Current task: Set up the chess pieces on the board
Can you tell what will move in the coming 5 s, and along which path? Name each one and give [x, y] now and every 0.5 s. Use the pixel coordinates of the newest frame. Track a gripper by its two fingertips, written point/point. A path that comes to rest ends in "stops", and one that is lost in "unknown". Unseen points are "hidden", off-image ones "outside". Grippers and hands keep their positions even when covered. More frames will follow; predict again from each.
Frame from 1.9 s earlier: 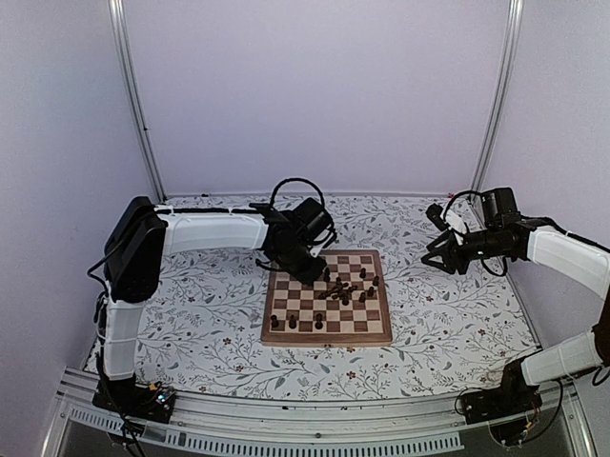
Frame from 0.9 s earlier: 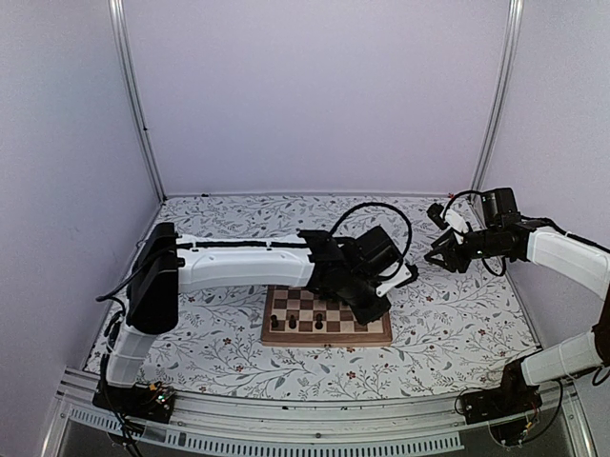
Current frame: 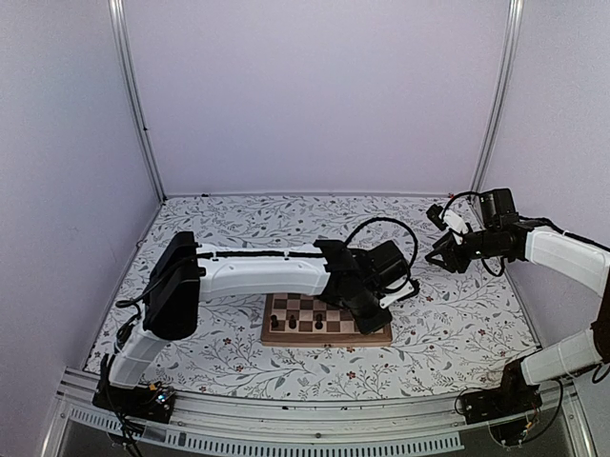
dark chess pawn: hidden hidden hidden [362, 297] [362, 297] [362, 297] [372, 299] [374, 306] [373, 311] stops
robot's left gripper: [377, 320]/[379, 323] [374, 316]/[380, 328] [361, 253]/[373, 271] [272, 237]/[289, 246] [261, 200]/[280, 207] [259, 198]/[279, 205] [261, 199]/[281, 206] stops
robot's right gripper: [427, 258]/[434, 247] [427, 258]/[435, 247] [425, 260]/[433, 250] [381, 276]/[382, 268] [364, 299]/[365, 287] [360, 299]/[361, 294] [370, 297]/[370, 293] [374, 306]/[374, 303] [372, 312]/[372, 309] [371, 315]/[371, 307] [369, 282]/[371, 275]

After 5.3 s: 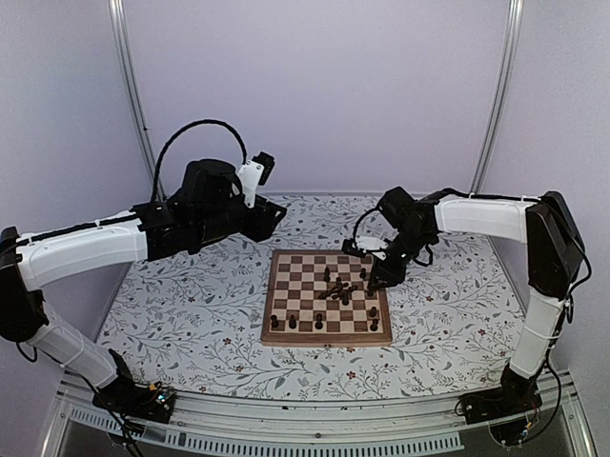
dark chess pawn: [370, 291] [370, 291] [359, 303] [359, 310] stops
dark chess pawn: hidden hidden hidden hidden hidden hidden [376, 281] [376, 281] [368, 288] [356, 301] [346, 312]
robot's right gripper: [370, 289]/[372, 281] [368, 290]/[369, 288] [357, 302]/[357, 299] [358, 311]/[359, 308] [358, 316]/[358, 309] [358, 309]/[359, 299] [373, 271]/[378, 260] [374, 280]/[377, 272] [374, 284]/[375, 281] [349, 310]/[350, 307] [346, 317]/[346, 314]

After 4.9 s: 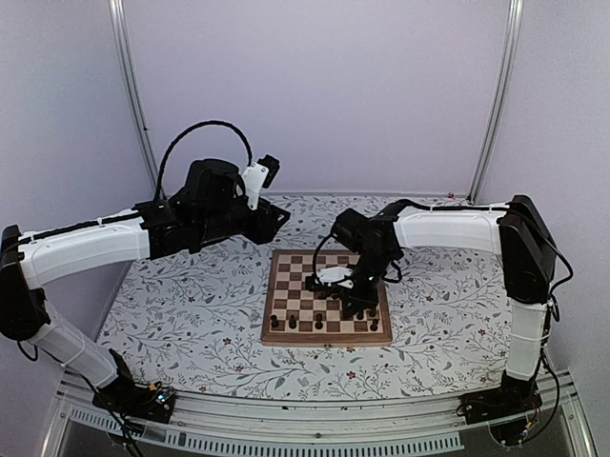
dark chess pawn: hidden hidden hidden [345, 300] [345, 300] [340, 296] [333, 298] [334, 312] stops
robot's right gripper: [346, 315]/[346, 312] [346, 316]/[346, 311] [346, 318]/[347, 307] [347, 295]/[348, 286] [347, 300]/[348, 291] [340, 294]/[340, 291] [331, 300]/[331, 297] [333, 313]/[333, 310] [332, 316]/[332, 307] [342, 277]/[344, 266] [358, 265]/[364, 253]

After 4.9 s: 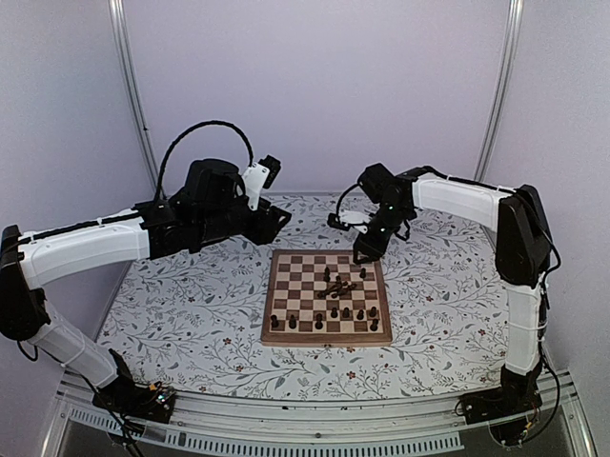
dark chess pawn: [362, 273] [362, 273] [361, 273] [347, 279] [321, 302] [319, 310] stops
robot's left gripper: [269, 206]/[289, 217] [269, 205]/[289, 216] [268, 205]/[289, 216] [268, 205]/[289, 216] [268, 205]/[289, 216] [268, 204]/[288, 215] [268, 204]/[288, 215] [267, 204]/[288, 215] [294, 223]/[307, 238] [311, 281]/[319, 294] [318, 289]/[324, 300]
robot's right gripper: [357, 263]/[362, 252] [362, 271]/[367, 260] [363, 271]/[365, 268] [343, 278]/[344, 275] [323, 301]/[323, 298] [319, 310]/[319, 307] [319, 313]/[320, 306] [325, 302]/[326, 290] [362, 284]/[364, 274] [362, 282]/[364, 272] [363, 279]/[366, 268]

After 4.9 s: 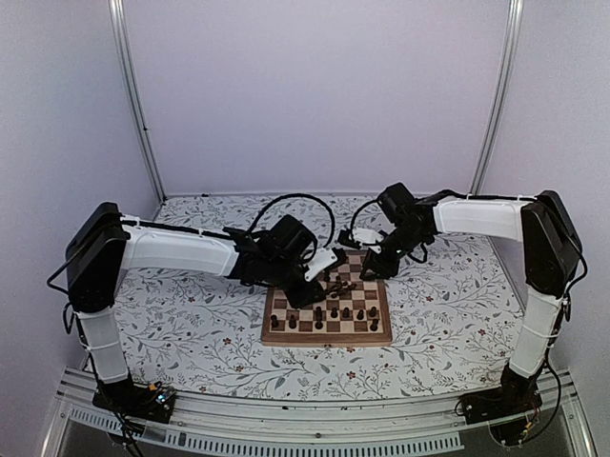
tall dark chess piece: [328, 293] [328, 293] [328, 293] [328, 293] [329, 288] [328, 269] stops
dark chess pawn: [351, 288] [351, 288] [351, 288] [351, 288] [348, 286] [342, 261] [344, 261] [346, 263] [350, 269] [355, 276] [357, 276]
dark chess pawn: [338, 282] [338, 282] [338, 282] [338, 282] [338, 280] [336, 264] [338, 263] [338, 263] [336, 262] [335, 262] [344, 270]
robot's left gripper: [317, 288]/[323, 299] [320, 288]/[326, 298] [322, 289]/[326, 297] [319, 290]/[324, 297] [320, 290]/[322, 294] [318, 268]/[320, 272] stops
robot's right gripper: [363, 278]/[366, 267] [367, 276]/[370, 266] [371, 274]/[375, 264] [374, 274]/[378, 263] [373, 274]/[377, 263] [354, 255]/[358, 245] [349, 268]/[350, 260] [347, 265]/[348, 259] [349, 264]/[349, 262] [354, 269]/[357, 264] [362, 261]/[365, 251]

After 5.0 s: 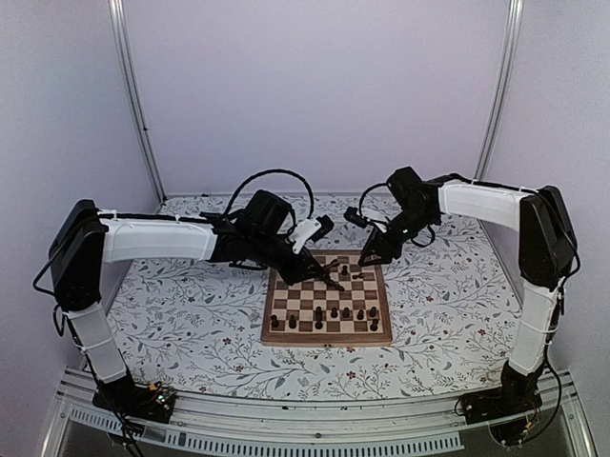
tall dark chess piece: [329, 268] [336, 277] [338, 278] [337, 277] [336, 273] [343, 236] [343, 229] [343, 230] [343, 232] [335, 265] hidden
robot's left gripper: [319, 270]/[322, 272] [326, 278]/[328, 280] [325, 279]/[326, 281] [325, 277]/[327, 279] [321, 270]/[325, 274] [303, 213]/[314, 225] [326, 209]/[336, 218] [337, 216]/[345, 224] [340, 224]/[342, 227] [333, 253]/[336, 257] [337, 302]/[339, 307]
robot's right gripper: [361, 264]/[364, 255] [348, 273]/[346, 255] [350, 279]/[346, 260] [347, 281]/[343, 261] [339, 274]/[338, 268] [354, 238]/[354, 233] [350, 239]/[349, 235] [349, 239]/[348, 235] [349, 243]/[347, 234] [404, 251]/[411, 232] [405, 246]/[414, 227]

